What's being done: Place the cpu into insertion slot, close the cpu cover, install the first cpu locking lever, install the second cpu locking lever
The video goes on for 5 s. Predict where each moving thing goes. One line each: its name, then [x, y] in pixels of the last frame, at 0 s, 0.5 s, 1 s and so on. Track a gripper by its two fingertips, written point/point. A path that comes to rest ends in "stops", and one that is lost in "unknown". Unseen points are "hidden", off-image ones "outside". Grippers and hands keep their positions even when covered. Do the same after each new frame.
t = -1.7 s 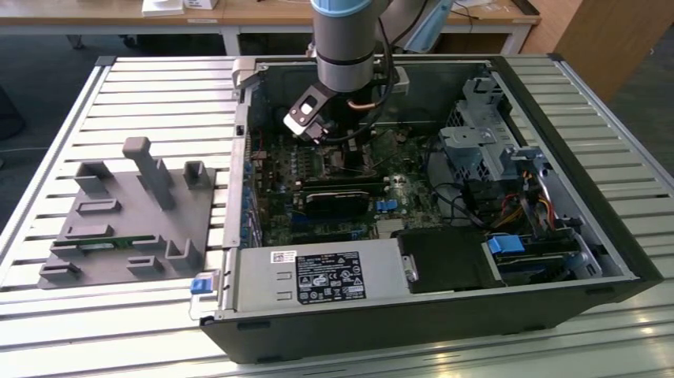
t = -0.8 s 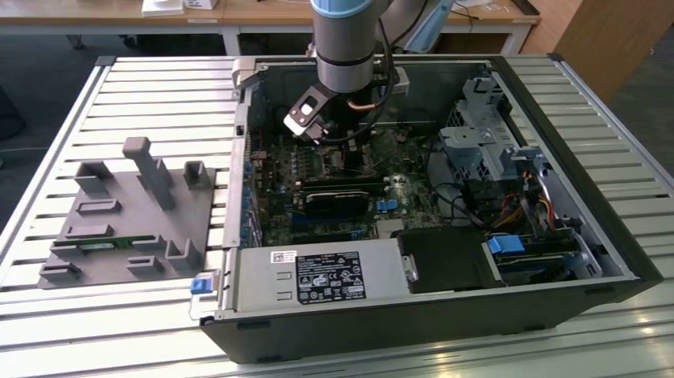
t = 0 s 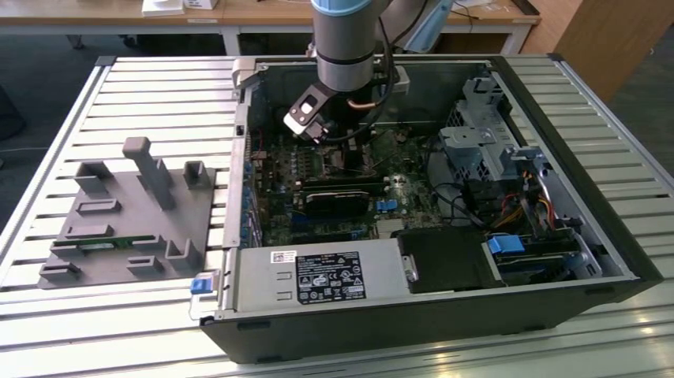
gripper: [349, 172]/[344, 151] [349, 170]/[345, 149] [349, 166]/[345, 148] [348, 163]/[346, 152] [347, 159]/[347, 155] [347, 156]/[347, 156] stops

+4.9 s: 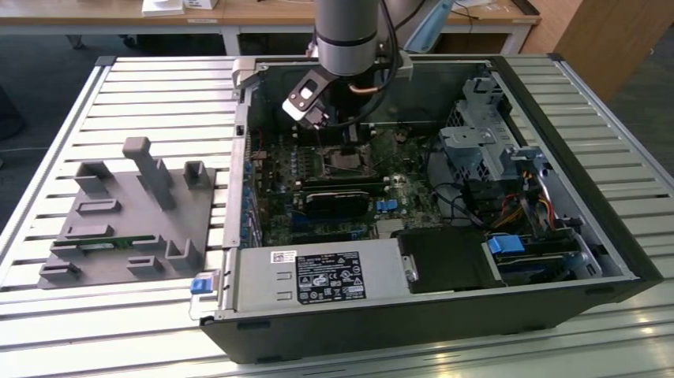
gripper: [348, 153]/[348, 153] [348, 152]/[348, 152] [348, 151]/[348, 151] [348, 146]/[348, 146] [349, 146]/[349, 146] [349, 150]/[349, 150] [350, 151]/[350, 151] [357, 151]/[357, 151] [357, 148]/[357, 148] [365, 148]/[365, 147] [366, 143]/[366, 143]

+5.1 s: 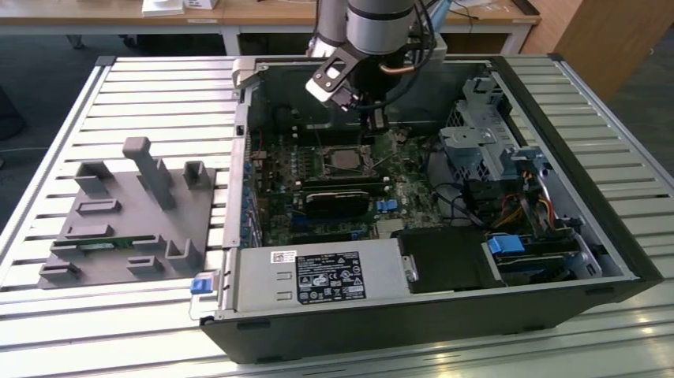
gripper: [367, 143]/[366, 143] [370, 143]/[370, 142] [376, 142]/[376, 142] [378, 142]/[378, 142] [378, 142]/[378, 142] [379, 141]/[379, 140] [382, 139]/[382, 139] [388, 139]/[387, 138] [393, 138]/[393, 138] [397, 137]/[397, 137] [403, 136]/[403, 136]

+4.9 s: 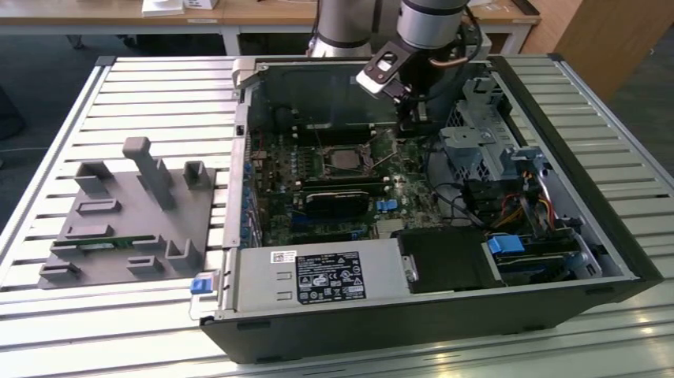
gripper: [402, 136]/[401, 136] [407, 137]/[407, 136] [407, 140]/[407, 140] [404, 142]/[404, 142] [401, 143]/[401, 142] [399, 143]/[399, 142] [395, 143]/[395, 143] [392, 143]/[392, 143] [388, 143]/[388, 143] [384, 143]/[384, 143] [380, 144]/[380, 143]

